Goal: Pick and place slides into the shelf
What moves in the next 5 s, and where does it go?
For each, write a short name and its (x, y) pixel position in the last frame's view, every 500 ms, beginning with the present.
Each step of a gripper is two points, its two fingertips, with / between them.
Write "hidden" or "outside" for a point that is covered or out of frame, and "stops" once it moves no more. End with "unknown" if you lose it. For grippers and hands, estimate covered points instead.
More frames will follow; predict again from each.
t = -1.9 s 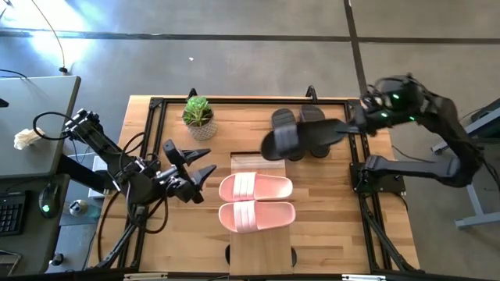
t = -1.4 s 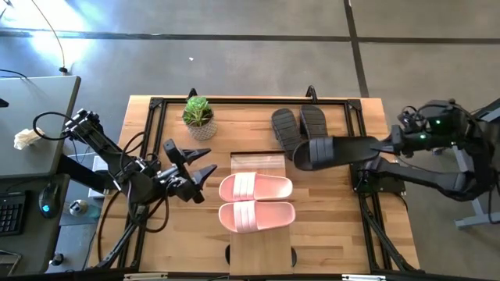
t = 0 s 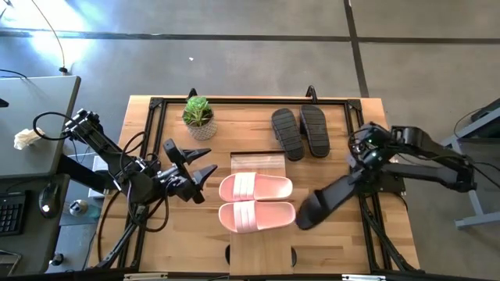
black slide sandal: (327, 201) (309, 204) (294, 210) (275, 222) (270, 227) (267, 230) stops
robot's right gripper: (348, 183)/(349, 184) (331, 187)/(332, 187) (319, 201)/(320, 201) (301, 218)/(302, 218) (293, 229)/(294, 229) (293, 232)/(294, 232) (294, 235)/(298, 235) (297, 233)/(302, 232) (312, 225)/(317, 223) (308, 228)/(309, 227) (303, 227)/(303, 227)

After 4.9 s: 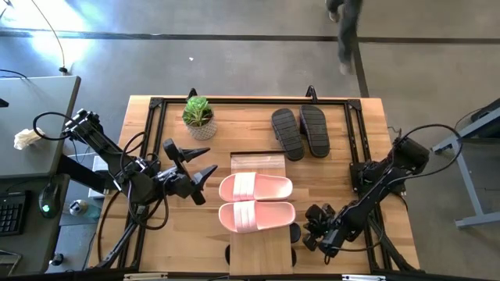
robot's right gripper: (304, 226)/(304, 226) (298, 227)/(298, 227) (302, 229)/(302, 229) (319, 198)/(319, 198) (322, 170)/(323, 169) (316, 162)/(320, 153) (318, 162)/(321, 153) (320, 159)/(323, 151) (322, 151)/(325, 145) (329, 149)/(330, 149) (331, 144)/(332, 144)

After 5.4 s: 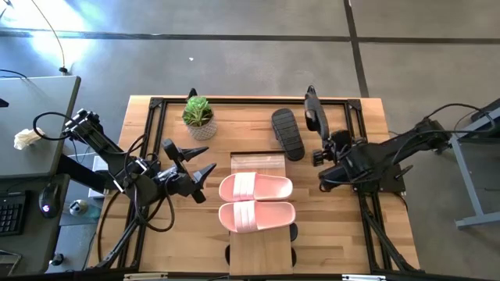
black slide sandal: (317, 119) (311, 137) (322, 164) (334, 191) (332, 212) (325, 210) (320, 205) (311, 203) (301, 203) (290, 205) (280, 207)
robot's left gripper: (209, 149)/(217, 163) (211, 152)/(218, 167) (213, 155)/(219, 170) (213, 156)/(219, 171) stops
robot's right gripper: (326, 140)/(327, 140) (326, 151)/(326, 151) (338, 180)/(339, 179) (357, 203)/(358, 203) (338, 210)/(338, 210) (345, 196)/(346, 196) (350, 186)/(350, 186) (336, 194)/(337, 194) (332, 193)/(332, 193) (318, 194)/(318, 194) (308, 203)/(310, 203)

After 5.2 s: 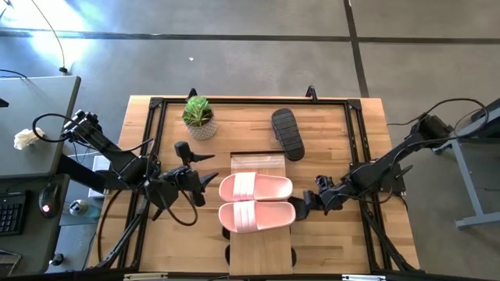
black slide sandal: (276, 208) (273, 206) (270, 205) (265, 204) stops
robot's left gripper: (216, 157)/(220, 172) (201, 168)/(204, 181) (202, 185)/(203, 191) (209, 192)/(210, 193) (213, 194)/(213, 194) (212, 196)/(212, 196) (211, 194)/(211, 194) (219, 190)/(219, 190) (220, 186)/(220, 186) (221, 188)/(221, 188) (222, 193)/(222, 193)
robot's right gripper: (305, 207)/(308, 208) (301, 205)/(306, 205) (298, 202)/(303, 203) (291, 203)/(296, 204) (289, 198)/(293, 199) (295, 197)/(299, 198) (307, 188)/(309, 188) (309, 186)/(309, 186) (303, 183)/(303, 183) (293, 190)/(293, 190) (290, 193)/(290, 193)

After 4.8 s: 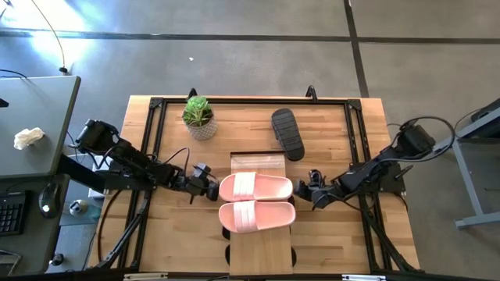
robot's left gripper: (222, 189)/(222, 189) (221, 191)/(221, 191) (223, 184)/(223, 184) (226, 187)/(226, 187) (227, 188)/(227, 188) (227, 192)/(227, 192) (224, 196)/(224, 196) (212, 188)/(212, 188) (204, 210)/(204, 210) (204, 223)/(204, 223) (217, 234)/(217, 234)
robot's right gripper: (291, 191)/(291, 191) (290, 196)/(290, 196) (289, 193)/(289, 193) (294, 194)/(294, 194) (293, 200)/(293, 200) (292, 203)/(292, 203) (291, 204)/(291, 204) (296, 198)/(296, 198) (299, 194)/(299, 194) (297, 203)/(297, 203) (297, 203)/(297, 203)

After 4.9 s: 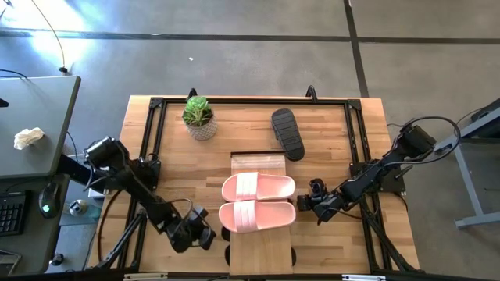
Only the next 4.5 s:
robot's right gripper: (297, 203)/(297, 203) (295, 203)/(295, 203) (293, 200)/(293, 200) (293, 200)/(293, 200) (293, 206)/(293, 206) (301, 211)/(301, 211) (308, 197)/(308, 197) (310, 173)/(310, 173) (303, 169)/(304, 160) (303, 164)/(303, 155)

